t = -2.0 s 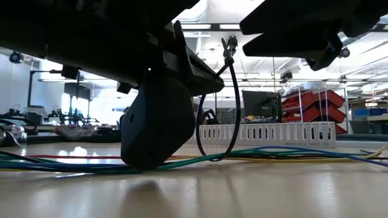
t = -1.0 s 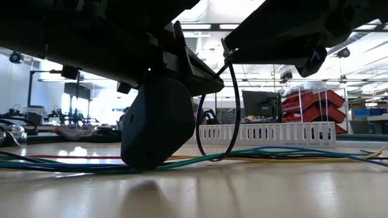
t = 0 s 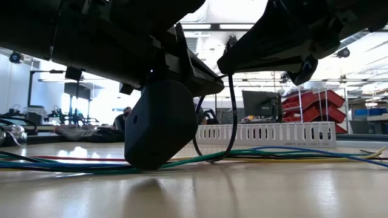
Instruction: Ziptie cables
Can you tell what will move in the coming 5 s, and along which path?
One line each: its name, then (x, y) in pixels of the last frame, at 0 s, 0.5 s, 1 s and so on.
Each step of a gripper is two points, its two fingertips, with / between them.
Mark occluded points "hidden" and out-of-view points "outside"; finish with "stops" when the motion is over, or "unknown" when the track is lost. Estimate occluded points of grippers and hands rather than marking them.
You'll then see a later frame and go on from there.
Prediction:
black zip tie: (218, 110) (220, 108) (229, 105) (231, 105) (233, 102) (236, 109) (236, 110) (235, 111) (234, 111) (236, 114) (241, 117)
left gripper: (224, 87)/(221, 81) (221, 85)/(216, 76) (218, 80)/(206, 63) (222, 79)/(218, 76) (251, 93)/(240, 86) (237, 84)/(227, 79) (239, 87)/(230, 81) (240, 88)/(231, 83) (242, 90)/(234, 85) (241, 92)/(237, 88) (239, 93)/(237, 90)
right gripper: (221, 70)/(218, 62) (221, 66)/(217, 59) (221, 65)/(217, 59) (221, 65)/(218, 59) (222, 69)/(218, 62) (222, 78)/(219, 71) (223, 78)/(219, 72) (223, 79)/(219, 72) (224, 80)/(220, 73) (225, 80)/(221, 72) (228, 76)/(225, 66)

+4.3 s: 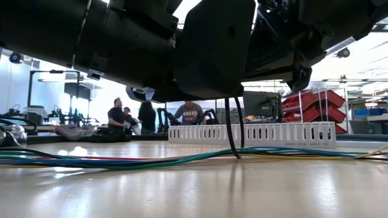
black zip tie: (234, 112) (240, 117) (241, 117) (243, 116) (244, 116) (246, 117) (248, 117) (249, 111) (248, 98) (246, 99) (239, 96)
bundle of multicoloured cables: (194, 158) (194, 156) (194, 157) (194, 157) (194, 157) (194, 157) (194, 157) (194, 153) (193, 145) (193, 144) (191, 142)
left gripper: (243, 91)/(237, 87) (239, 93)/(236, 89) (240, 95)/(237, 91) (240, 97)/(238, 92) (241, 98)/(239, 94) (243, 99)/(242, 95) (246, 99)/(244, 95) (248, 99)/(246, 95) (248, 101)/(247, 97) (248, 108)/(246, 104) (241, 105)/(239, 101)
right gripper: (224, 81)/(221, 74) (225, 79)/(222, 69) (232, 71)/(230, 62) (240, 63)/(237, 56) (244, 62)/(241, 55) (238, 78)/(231, 69) (234, 76)/(231, 69) (236, 73)/(233, 69) outside outside (362, 49)/(324, 53)

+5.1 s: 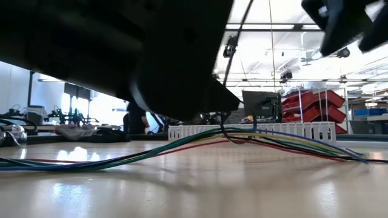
black zip tie: (238, 96) (228, 91) (241, 94) (255, 97) (265, 100) (274, 105) (287, 106) (304, 100) (306, 105) (328, 119) (333, 123)
bundle of multicoloured cables: (190, 142) (189, 139) (192, 143) (195, 148) (197, 151) (198, 155) (198, 157) (200, 156) (200, 160) stops
left gripper: (239, 104)/(238, 100) (231, 93)/(230, 88) (245, 97)/(244, 92) (259, 100)/(257, 95) (269, 103)/(268, 99) (279, 110)/(277, 105) (291, 111)/(289, 106) (311, 102)/(309, 97) (309, 112)/(308, 106) (328, 129)/(326, 122) (331, 133)/(328, 126)
right gripper: (362, 49)/(324, 53) (310, 102)/(296, 97) (302, 113)/(292, 109) (295, 125)/(287, 121) (299, 139)/(293, 135) (318, 158)/(310, 155) (339, 154)/(331, 150) (356, 148)/(346, 144) (362, 101)/(352, 97) (378, 86)/(341, 82) (355, 80)/(315, 79)

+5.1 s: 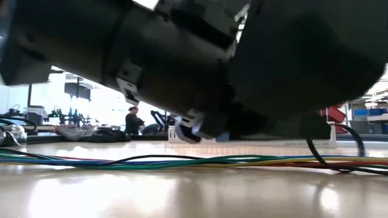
black zip tie: (333, 124) (331, 124) (330, 125) (330, 125) (329, 125) (325, 123) (322, 122) (319, 123) (316, 124) stops
left gripper: (330, 133)/(328, 126) (328, 135)/(326, 127) (325, 136)/(323, 128) (325, 136)/(323, 128) (326, 136)/(323, 127) (326, 133)/(324, 125) (326, 134)/(323, 126) (325, 139)/(323, 131) (324, 144)/(322, 136) stops
right gripper: (349, 79)/(309, 79) (338, 87)/(311, 86) (327, 95)/(314, 94) (322, 97)/(315, 95) (321, 94)/(316, 92) (325, 81)/(319, 79) (328, 72)/(322, 70) (328, 71)/(322, 69) stops

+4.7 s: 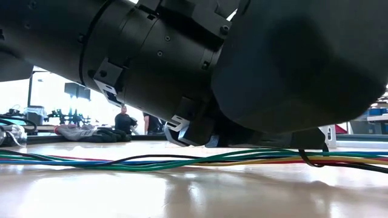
left gripper: (324, 144)/(322, 136) (324, 143)/(322, 135) (324, 142)/(322, 134) (322, 145)/(320, 137) (318, 151)/(315, 144) (316, 154)/(314, 147) (319, 153)/(316, 145) stops
right gripper: (329, 70)/(323, 68) (331, 68)/(325, 66) (332, 66)/(326, 65) (333, 73)/(326, 71) (331, 102)/(321, 99) (329, 119)/(318, 116) (324, 120)/(316, 117) stops

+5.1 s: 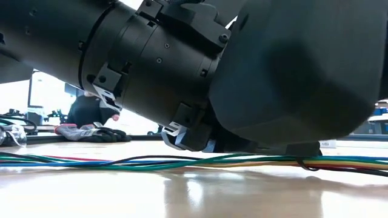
black zip tie: (316, 130) (318, 111) (324, 121) (321, 122) (319, 124) (321, 117) (324, 131) (334, 145) (332, 156) (331, 157) (330, 158)
left gripper: (319, 152)/(317, 144) (321, 131)/(318, 123) (330, 140)/(327, 132) (343, 122)/(333, 116) (332, 127)/(323, 122) (327, 130)/(321, 124) (321, 140)/(317, 132) (300, 111)/(302, 102) (239, 75)/(245, 65) (295, 112)/(297, 105) (306, 122)/(307, 115)
right gripper: (323, 121)/(316, 118) (336, 84)/(330, 81) (343, 94)/(337, 91) (343, 88)/(336, 85) (343, 88)/(336, 85) (348, 85)/(342, 82) (352, 94)/(344, 91) outside (337, 86)/(311, 91) (355, 151)/(320, 147) (348, 165)/(321, 160)

